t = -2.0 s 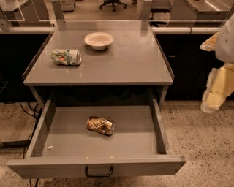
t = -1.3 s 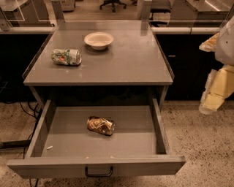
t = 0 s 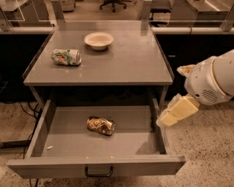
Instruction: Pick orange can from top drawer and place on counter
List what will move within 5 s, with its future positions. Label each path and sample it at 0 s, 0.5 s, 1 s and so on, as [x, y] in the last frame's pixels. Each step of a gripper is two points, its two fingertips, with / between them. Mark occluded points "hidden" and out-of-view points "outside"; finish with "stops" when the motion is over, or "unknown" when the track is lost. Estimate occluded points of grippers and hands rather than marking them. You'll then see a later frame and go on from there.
robot gripper: [160, 124]/[178, 70] [152, 128]/[170, 76] [144, 133]/[162, 85] [131, 131]/[151, 89] [121, 133]/[140, 93] [114, 139]/[133, 99] [106, 146]/[121, 107] [97, 147]/[113, 110] [95, 145]/[109, 112] [95, 142]/[107, 115] [96, 138]/[104, 119]

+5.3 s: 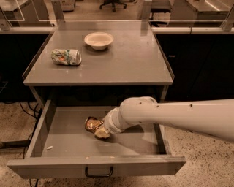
crushed orange can: [98, 128] [99, 128] [101, 125] [108, 120] [115, 111] [118, 103] [116, 90] [112, 77] [111, 64] [113, 61] [116, 58]
robot gripper: [97, 135]/[103, 121] [98, 135]/[103, 121] [100, 131]/[105, 118] [107, 126]/[111, 113] [114, 117]/[119, 104] [118, 108]/[122, 95] [117, 95]/[120, 82] [113, 81]/[117, 68] [110, 67]/[114, 56] [112, 63]/[116, 52] [114, 58]/[118, 49]

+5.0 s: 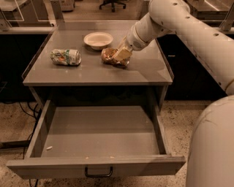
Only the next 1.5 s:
robot gripper: [114, 58]/[118, 49] [115, 60]/[120, 46] [115, 62]/[121, 43] [116, 64]/[122, 42]

